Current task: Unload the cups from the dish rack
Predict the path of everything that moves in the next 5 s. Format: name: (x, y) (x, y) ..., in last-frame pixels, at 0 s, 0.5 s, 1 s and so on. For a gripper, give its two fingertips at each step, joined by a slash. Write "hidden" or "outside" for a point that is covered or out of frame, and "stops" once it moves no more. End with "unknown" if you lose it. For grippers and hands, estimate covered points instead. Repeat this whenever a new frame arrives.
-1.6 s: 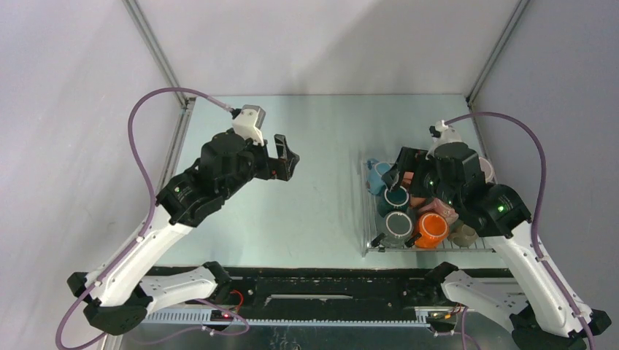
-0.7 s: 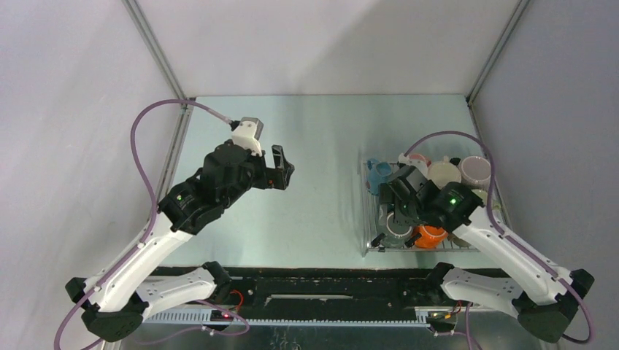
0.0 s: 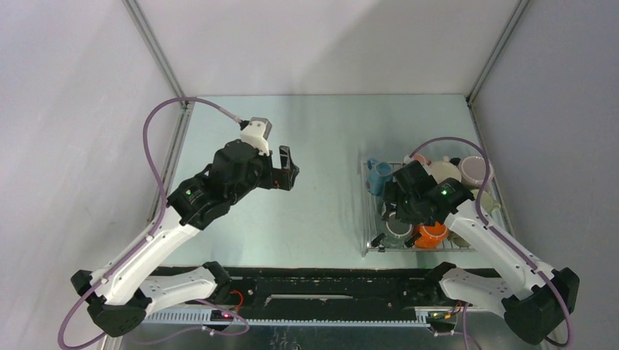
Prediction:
robot's left gripper: (268, 163)/(298, 168) (272, 167)/(301, 173) (275, 173)/(303, 179) (286, 178)/(312, 185) (322, 184)/(343, 200) (351, 204)/(367, 226) (364, 211)/(377, 234) (363, 215)/(375, 237) (367, 221)/(376, 241) (374, 225)/(381, 242) (380, 225)/(386, 239)

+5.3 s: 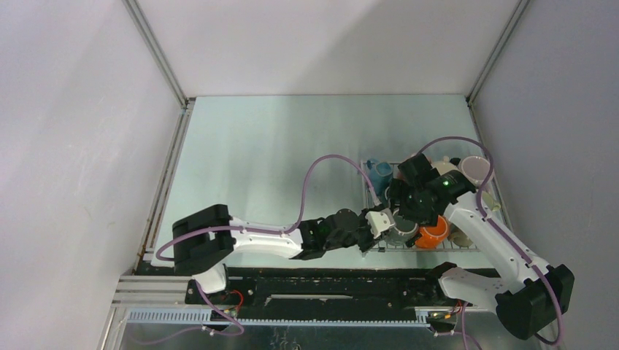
grey mug: (402, 225) (402, 225) (401, 221) (391, 209) (378, 196) (365, 182) (351, 163) (337, 143) (332, 128) stops
robot's left gripper: (385, 226)/(388, 235) (386, 232)/(386, 233) (387, 228)/(387, 229) (386, 224)/(386, 225) (373, 218)/(373, 218) (352, 192)/(353, 192) (323, 172)/(323, 172) (320, 153)/(320, 153) (318, 141)/(318, 141) (318, 144)/(318, 144) (309, 158)/(306, 145)
robot's right gripper: (388, 218)/(415, 224) (388, 218)/(416, 223) (388, 211)/(417, 218) (389, 201)/(417, 208) (388, 191)/(416, 199) (384, 176)/(410, 180) (368, 161)/(390, 158) (349, 150)/(366, 140) (335, 138)/(346, 130) (335, 126)/(336, 125) (335, 132)/(336, 132)

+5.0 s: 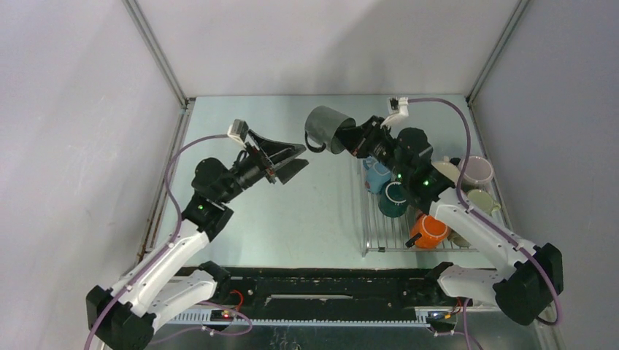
grey mug: (329, 130) (314, 139) (300, 148) (292, 156) stops
robot's left gripper: (307, 159)/(305, 146) (264, 174)/(283, 171) (246, 193)/(269, 196) (243, 201)/(267, 205) (243, 202)/(267, 206) (243, 201)/(266, 205) (244, 198)/(268, 203) (257, 194)/(280, 201) (274, 191)/(297, 198) (276, 190)/(299, 196) (279, 188)/(302, 193)
robot's right gripper: (336, 131)/(336, 131) (321, 133)/(322, 134) (303, 151)/(304, 151) (304, 161)/(305, 161) (303, 164)/(308, 164) (293, 158)/(310, 157) (296, 133)/(325, 132) (352, 164)/(382, 164) (370, 160)/(398, 160) (365, 170)/(391, 169) (367, 173)/(388, 172)

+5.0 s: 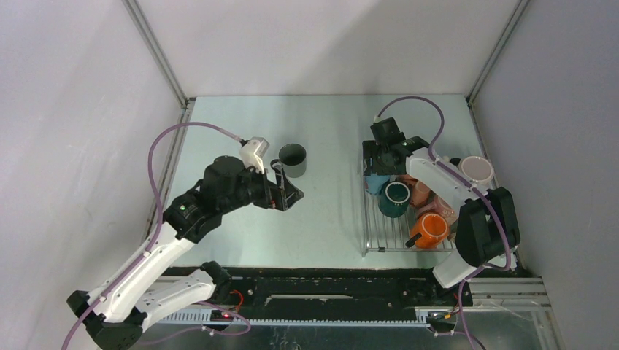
light blue mug: (377, 178) (378, 177) (382, 171) (373, 163) (356, 158) (340, 155) (332, 154) (327, 154) (321, 157) (303, 157) (279, 160)
robot's left gripper: (279, 187)/(302, 193) (283, 184)/(306, 188) (289, 182)/(312, 185) (304, 178)/(323, 180) (318, 172)/(331, 172) (323, 164)/(329, 162) (328, 158)/(330, 157) (329, 157)/(329, 156) (323, 156)/(323, 156) (308, 156)/(308, 156) (287, 159)/(288, 159)
robot's right gripper: (367, 173)/(388, 172) (369, 169)/(390, 168) (374, 162)/(397, 162) (371, 152)/(393, 154) (349, 147)/(368, 152) (334, 146)/(350, 153) (327, 142)/(339, 151) (324, 141)/(334, 151) (318, 146)/(331, 157) (323, 144)/(337, 154) (335, 148)/(354, 156)

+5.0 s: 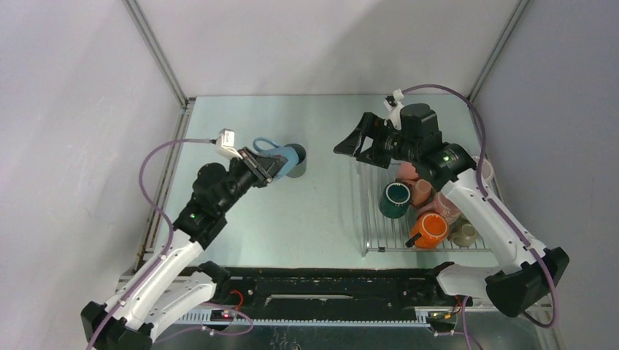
light blue mug: (277, 161) (251, 159) (251, 150) (252, 145) (257, 152) (259, 152) (261, 151) (261, 151) (261, 151) hidden hidden
robot's left gripper: (284, 158)/(285, 158) (258, 152)/(259, 152) (254, 144)/(255, 144) (264, 137)/(265, 137) (268, 147)/(269, 147) (268, 148)/(273, 147) (264, 146)/(282, 143) (253, 121)/(279, 117) (265, 147)/(293, 148) (268, 168)/(295, 171) (278, 181)/(303, 186)
robot's right gripper: (336, 149)/(356, 156) (352, 157)/(376, 162) (359, 165)/(384, 168) (359, 170)/(384, 173) (357, 172)/(382, 174) (355, 174)/(381, 175) (357, 176)/(383, 178) (366, 176)/(394, 179) (383, 192)/(412, 201) (387, 218)/(415, 233) (400, 226)/(420, 243)

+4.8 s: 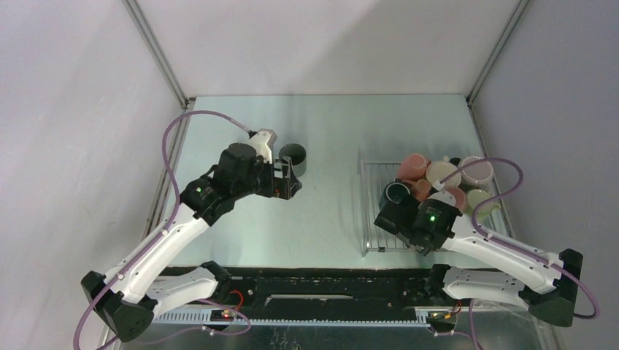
orange mug: hidden hidden hidden hidden hidden hidden (415, 213) (400, 193) (372, 161) (360, 144) (351, 132)
robot's left gripper: (275, 179)/(301, 184) (279, 182)/(304, 188) (279, 182)/(304, 188) (280, 183)/(304, 189) (281, 184)/(306, 190) (286, 188)/(310, 192) (297, 193)/(318, 194) (316, 189)/(332, 184) (339, 166)/(343, 153) (350, 149)/(340, 131) (343, 135)/(331, 123)
robot's right gripper: (394, 223)/(417, 240) (406, 227)/(420, 241) (405, 231)/(413, 240) (404, 235)/(407, 238) (399, 236)/(402, 238) (395, 230)/(399, 233) (392, 225)/(395, 227) (380, 206)/(384, 208) (355, 177)/(358, 178) (344, 157)/(346, 157) (338, 146)/(339, 146)

